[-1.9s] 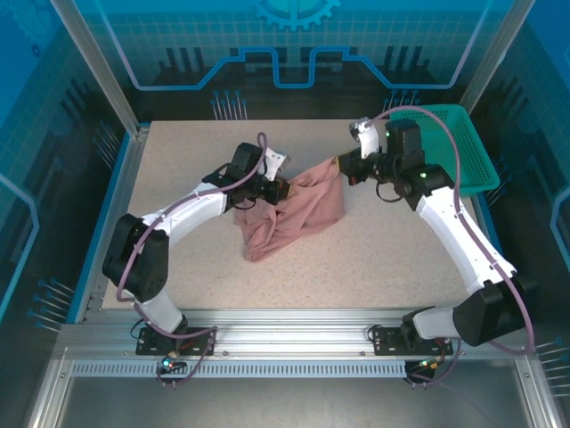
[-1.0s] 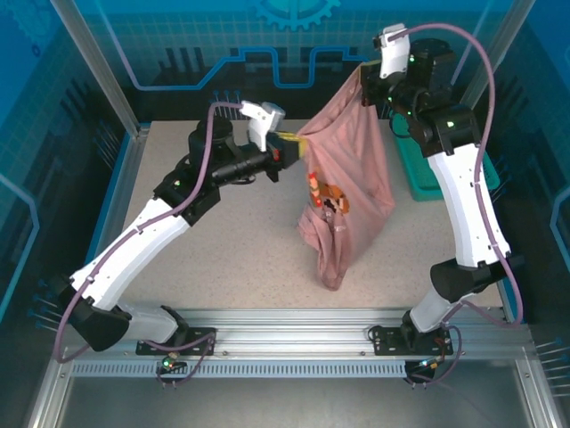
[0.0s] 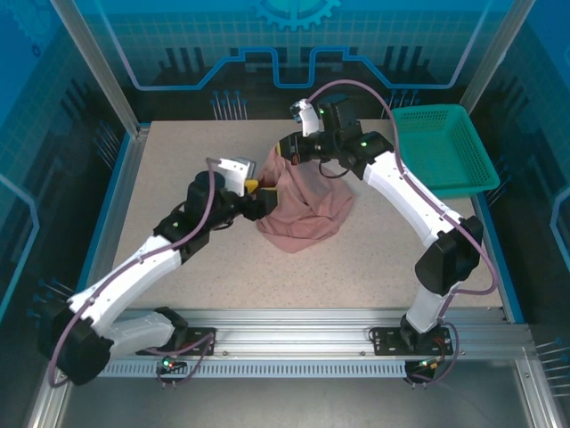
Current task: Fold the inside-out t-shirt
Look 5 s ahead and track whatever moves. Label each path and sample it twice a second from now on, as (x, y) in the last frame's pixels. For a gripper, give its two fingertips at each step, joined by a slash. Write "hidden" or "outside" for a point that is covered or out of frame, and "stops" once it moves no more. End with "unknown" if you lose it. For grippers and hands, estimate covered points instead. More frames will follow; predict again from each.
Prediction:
pink t-shirt with cartoon print: (303, 202) (303, 202) (299, 203) (297, 203) (322, 193) (349, 224) (348, 235) (345, 236) (341, 232) (339, 228) (339, 228)
robot's left gripper: (257, 184)/(276, 191) (287, 176)/(289, 177) (269, 178)/(269, 178) (266, 177)/(266, 177) (276, 172)/(276, 172) (248, 209)/(249, 209) (253, 219)/(275, 227) (300, 210)/(312, 220) (305, 205)/(305, 205) (305, 199)/(305, 199) (296, 194)/(296, 194)
robot's right gripper: (278, 149)/(279, 149) (278, 149)/(278, 149) (312, 204)/(330, 198) (322, 205)/(327, 203) (386, 147)/(386, 147) (348, 195)/(349, 195) (330, 219)/(331, 219) (330, 214)/(330, 214) (333, 203)/(344, 200) (305, 224)/(317, 217) (320, 229)/(324, 228)

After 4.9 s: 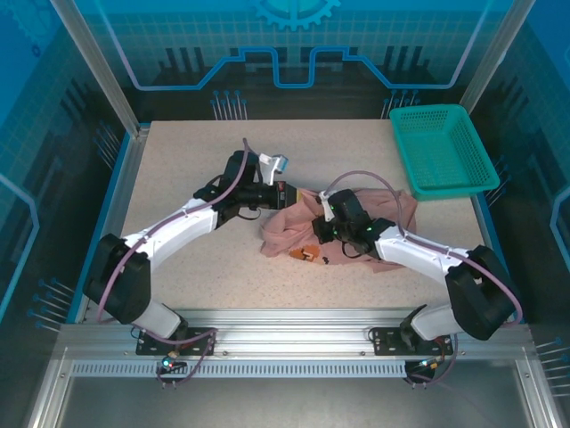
pink t-shirt with cartoon print: (339, 228) (336, 226) (334, 226) (334, 226) (332, 224) stops
robot's left gripper: (299, 196)/(300, 196) (295, 189)/(295, 189) (295, 190)/(295, 190) (293, 190)/(293, 190) (292, 190)/(292, 190) (290, 188)/(290, 188) (269, 189)/(275, 188) (275, 210)/(293, 215) (303, 212)/(307, 212) (293, 187)/(293, 187) (290, 189)/(290, 190)
robot's right gripper: (316, 224)/(318, 223) (320, 239)/(330, 235) (299, 222)/(305, 218) (298, 217)/(298, 217) (304, 217)/(313, 213) (320, 220)/(320, 220) (321, 219)/(322, 219) (322, 213)/(322, 213) (323, 212)/(323, 212) (343, 207)/(343, 207) (331, 220)/(342, 214)

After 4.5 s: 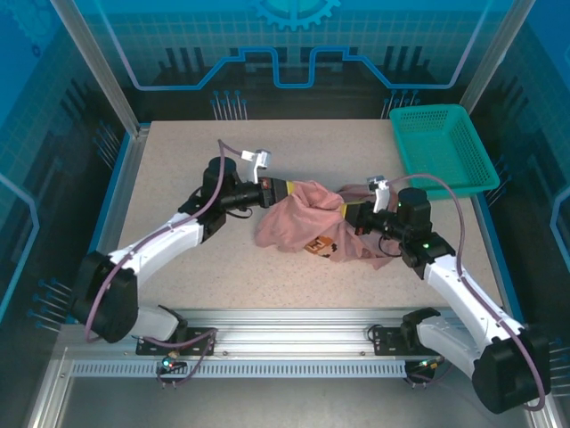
robot's left gripper: (293, 187)/(293, 187) (290, 189)/(290, 190) (290, 193)/(290, 193) (277, 189)/(278, 189) (261, 196)/(274, 200) (291, 228)/(294, 232) (295, 215)/(301, 219) (295, 211)/(302, 215) (302, 214)/(302, 214) (299, 204)/(299, 204) (293, 200)/(293, 200)
robot's right gripper: (343, 207)/(343, 206) (331, 220)/(343, 214) (312, 213)/(319, 207) (319, 212)/(319, 212) (312, 208)/(312, 208) (313, 202)/(313, 202) (314, 202)/(314, 202) (314, 200)/(315, 200) (315, 200)/(315, 200) (319, 199)/(326, 198) (297, 221)/(309, 209)

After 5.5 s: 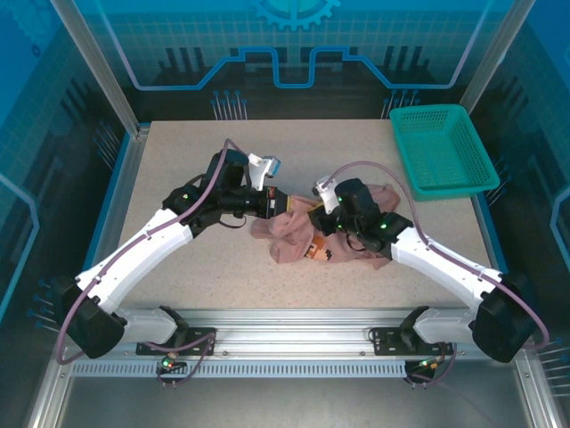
robot's left gripper: (290, 204)/(290, 204) (289, 205)/(290, 205) (291, 200)/(292, 200) (292, 199)/(292, 199) (268, 209)/(284, 212) (282, 213)/(297, 220) (296, 208)/(296, 208) (298, 211)/(298, 212) (296, 215)/(296, 215) (292, 208)/(293, 209) (263, 197)/(275, 202)
robot's right gripper: (311, 212)/(316, 209) (333, 207)/(334, 207) (311, 222)/(320, 212) (296, 216)/(297, 214) (311, 205)/(312, 205) (313, 202)/(313, 202) (331, 199)/(331, 199) (322, 210)/(332, 202) (309, 201)/(319, 187) (308, 198)/(308, 198) (302, 185)/(302, 185)

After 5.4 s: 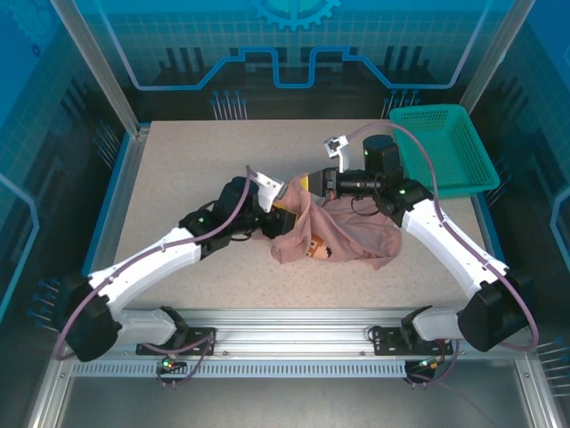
robot's left gripper: (284, 210)/(295, 217) (289, 200)/(295, 203) (295, 207)/(295, 208) (291, 215)/(292, 216) (282, 210)/(292, 216) (296, 213)/(305, 220) (298, 207)/(298, 207) (295, 204)/(295, 205) (267, 191)/(269, 190) (252, 198)/(266, 199) (274, 187)/(289, 188)
robot's right gripper: (302, 182)/(302, 182) (303, 185)/(303, 185) (320, 180)/(320, 180) (325, 184)/(325, 184) (308, 189)/(308, 189) (305, 190)/(305, 190) (323, 195)/(332, 191) (310, 218)/(318, 214) (301, 207)/(301, 207) (296, 202)/(296, 202) (295, 204)/(295, 204)

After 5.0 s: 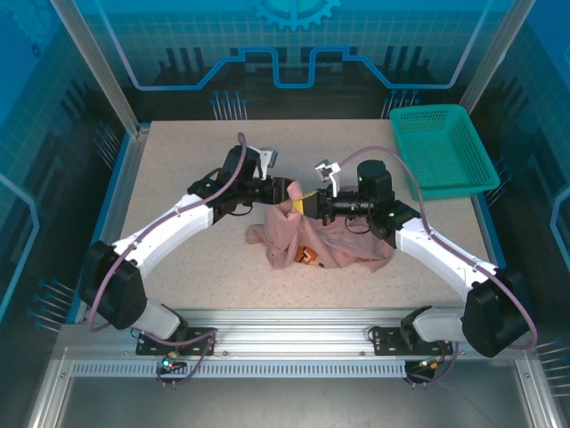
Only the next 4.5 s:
robot's left gripper: (274, 187)/(289, 189) (283, 186)/(283, 186) (280, 182)/(280, 183) (263, 179)/(263, 179) (278, 184)/(278, 184) (281, 190)/(282, 190) (277, 188)/(277, 188) (254, 190)/(266, 191) (265, 209)/(282, 212) (280, 213)/(280, 214)
robot's right gripper: (295, 204)/(295, 204) (299, 205)/(299, 205) (314, 199)/(314, 199) (328, 192)/(328, 192) (308, 209)/(319, 199) (294, 198)/(306, 180) (293, 192)/(293, 192) (284, 189)/(285, 189) (284, 181)/(285, 181) (298, 174)/(298, 174)

